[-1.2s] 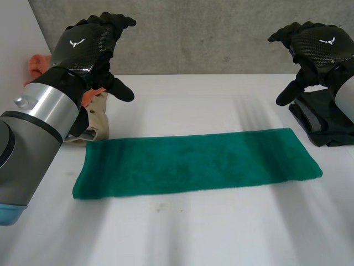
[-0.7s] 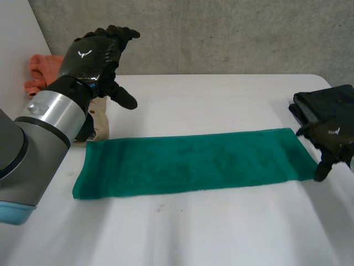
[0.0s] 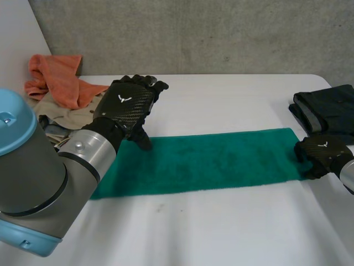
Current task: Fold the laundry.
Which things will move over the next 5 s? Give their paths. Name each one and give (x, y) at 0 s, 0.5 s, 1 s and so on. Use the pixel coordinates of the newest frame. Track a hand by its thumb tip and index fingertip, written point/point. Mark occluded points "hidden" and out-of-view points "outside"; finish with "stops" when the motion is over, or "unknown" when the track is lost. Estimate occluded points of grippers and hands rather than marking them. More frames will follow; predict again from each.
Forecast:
green towel: (195, 163) (195, 163) (241, 169) (241, 172) (219, 173) (217, 176) (216, 176) (219, 177) (222, 178) (219, 177) (211, 182)
left black robot hand: (147, 147)/(166, 86) (149, 151)/(168, 91) (150, 152)/(168, 92) (139, 144)/(155, 82) (155, 159)/(172, 101) (192, 192)/(215, 142) (158, 184)/(165, 137) (157, 178)/(165, 132) (156, 172)/(165, 126) (141, 168)/(152, 116) (176, 164)/(188, 109)
right black robot hand: (307, 176)/(299, 157) (306, 173)/(299, 156) outside (191, 151)/(179, 140) (216, 165)/(200, 142) (257, 190)/(234, 145) (258, 197)/(245, 166) (264, 195)/(253, 168) (271, 192)/(262, 169) (227, 174)/(218, 158) (227, 168)/(210, 125)

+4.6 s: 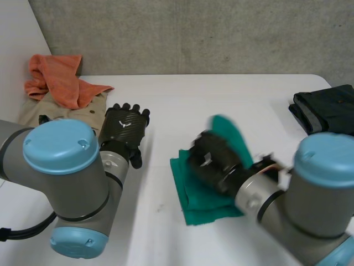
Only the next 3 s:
green towel: (213, 176) (210, 184) (209, 184) (208, 183) (207, 183) (203, 177) (199, 155)
left black robot hand: (137, 165)/(147, 112) (186, 164)/(199, 109) (181, 153)/(199, 95) (177, 146)/(201, 86) (185, 154)/(213, 94) (193, 163)/(226, 104) (188, 156)/(221, 95)
right black robot hand: (199, 172)/(190, 157) (235, 167)/(215, 116) (234, 190)/(211, 139) (231, 210)/(206, 159) (222, 218)/(197, 167) (216, 210)/(194, 167) (213, 172)/(195, 147)

